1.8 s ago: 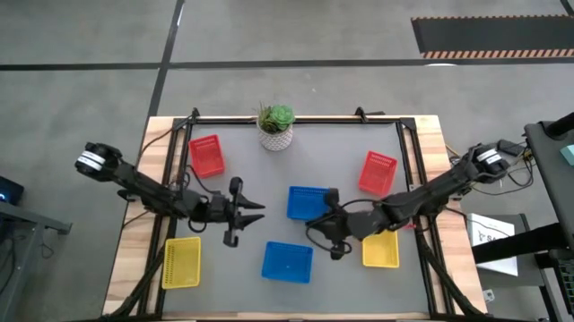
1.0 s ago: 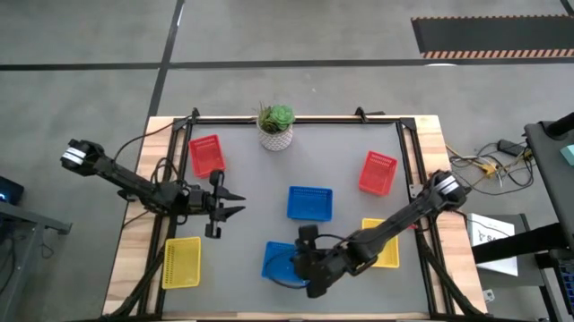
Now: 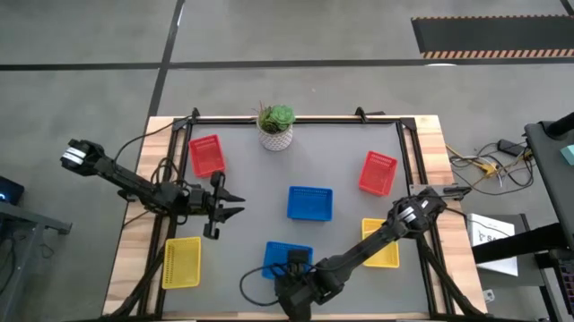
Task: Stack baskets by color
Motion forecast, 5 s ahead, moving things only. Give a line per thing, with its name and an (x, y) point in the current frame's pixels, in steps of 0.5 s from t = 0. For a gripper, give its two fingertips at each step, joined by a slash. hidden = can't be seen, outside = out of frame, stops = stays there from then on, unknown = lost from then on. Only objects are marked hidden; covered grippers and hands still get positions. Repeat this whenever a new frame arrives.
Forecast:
blue plastic basket: (287, 262) (286, 261) (286, 261) (288, 259) (296, 246) (294, 222) (291, 215) (294, 215) (300, 209) (307, 204) (311, 202)
robot's right gripper: (284, 294)/(283, 282) (282, 288)/(282, 277) (282, 282)/(282, 282) (286, 280)/(286, 280) (299, 265)/(299, 265) (295, 239)/(295, 238) (293, 232)/(293, 232) (296, 229)/(296, 229) (305, 212)/(305, 212) stops

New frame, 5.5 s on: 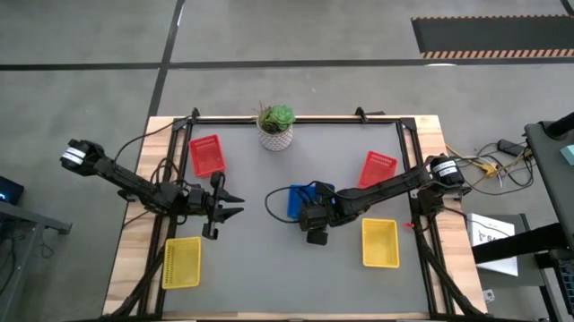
robot's left gripper: (244, 201)/(243, 208) (244, 201)/(243, 208) (245, 197)/(245, 204) (243, 187)/(243, 193) (249, 193)/(250, 199) (250, 189)/(251, 195) (251, 190)/(252, 195) (251, 190)/(252, 195) (251, 191)/(252, 196) (251, 191)/(252, 196) (257, 197)/(258, 201)
robot's right gripper: (305, 220)/(306, 210) (305, 220)/(307, 209) (306, 216)/(306, 203) (320, 201)/(322, 191) (330, 189)/(333, 183) (327, 184)/(328, 181) (327, 184)/(327, 182) (327, 184)/(327, 182) (327, 185)/(328, 183) (324, 189)/(324, 187) (322, 181)/(323, 179)

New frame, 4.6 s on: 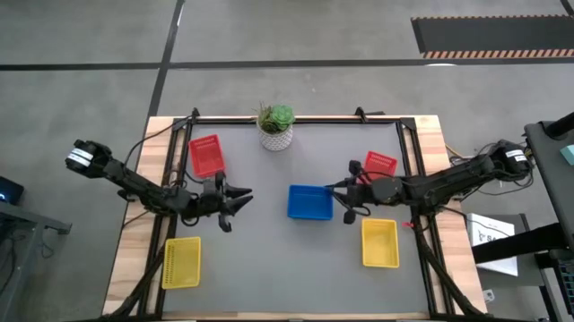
yellow plastic basket: (181, 262) (181, 262) (181, 262) (181, 262) (181, 262) (181, 262) (181, 262) (198, 255) (249, 267) (270, 272) (274, 271)
robot's left gripper: (251, 191)/(252, 196) (258, 199)/(259, 203) (252, 204)/(255, 207) (251, 244)/(252, 245) (203, 260)/(205, 261) (200, 270)/(206, 272) (196, 263)/(205, 267) (202, 269)/(202, 269) (246, 273)/(246, 273) (256, 286)/(256, 286) (264, 275)/(264, 275)
robot's right gripper: (323, 188)/(323, 186) (322, 181)/(322, 179) (322, 181)/(322, 179) (322, 181)/(322, 179) (322, 182)/(323, 180) (322, 185)/(322, 183) (322, 185)/(322, 183) (322, 187)/(322, 184) (323, 213)/(320, 202) (311, 238)/(302, 226) (297, 260)/(285, 252)

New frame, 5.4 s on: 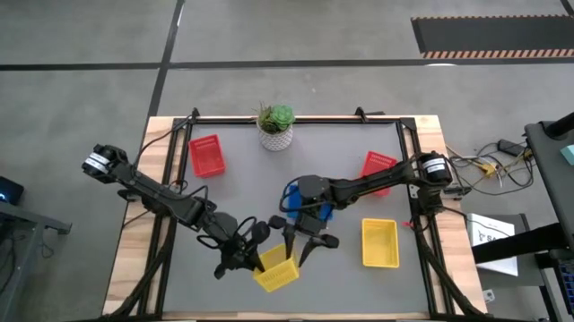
yellow plastic basket: (275, 268) (275, 267) (276, 259) (272, 253) (283, 232) (312, 213) (340, 194) (356, 210) (372, 226) (387, 241) (387, 239)
robot's left gripper: (265, 273)/(264, 273) (264, 272)/(263, 274) (266, 261)/(258, 268) (262, 256)/(255, 263) (251, 248)/(245, 256) (247, 243)/(241, 251) (247, 179)/(249, 189) (243, 169)/(246, 178) stops
robot's right gripper: (301, 266)/(291, 263) (296, 266)/(296, 266) (296, 263)/(295, 263) (287, 258)/(287, 258) (290, 244)/(290, 244) (298, 223)/(298, 223) (324, 204)/(324, 204) (342, 227)/(342, 226) (353, 236)/(353, 236) (363, 239)/(364, 239) (364, 239)/(367, 238)

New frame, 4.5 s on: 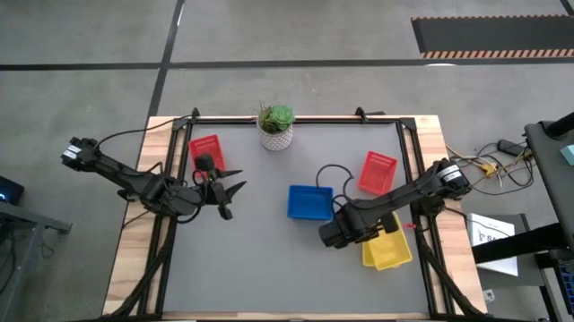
robot's right gripper: (363, 239)/(364, 239) (364, 239)/(367, 238) (359, 237)/(367, 234) (387, 240)/(388, 240) (398, 238)/(398, 238) (385, 237)/(385, 237) (348, 221)/(348, 221) (343, 200)/(343, 200) (337, 191)/(337, 191) (335, 195)/(335, 195) (331, 185)/(331, 185)

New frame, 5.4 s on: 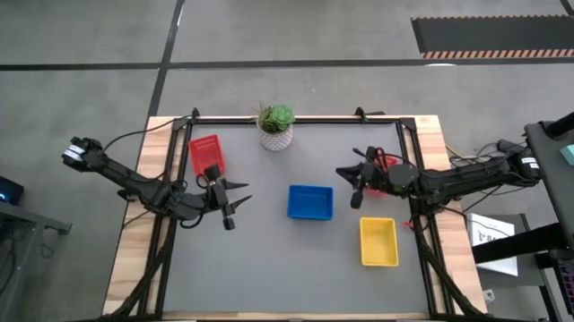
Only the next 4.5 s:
red plastic basket: (378, 174) (378, 174) (378, 174) (378, 174) (379, 176) (359, 175) (324, 171) (289, 168) (271, 171) (263, 178)
robot's left gripper: (248, 185)/(251, 194) (248, 185)/(251, 194) (248, 185)/(250, 194) (249, 184)/(252, 194) (249, 184)/(253, 193) (251, 187)/(254, 196) (255, 190)/(257, 199) (255, 202)/(257, 212) (251, 211)/(252, 221) (249, 210)/(250, 219)
robot's right gripper: (336, 168)/(336, 168) (350, 164)/(356, 159) (357, 187)/(362, 182) (361, 192)/(366, 186) (363, 195)/(366, 191) (362, 188)/(362, 188) (343, 173)/(343, 173) (291, 181)/(291, 181) (265, 191)/(265, 191) (261, 198)/(261, 194)

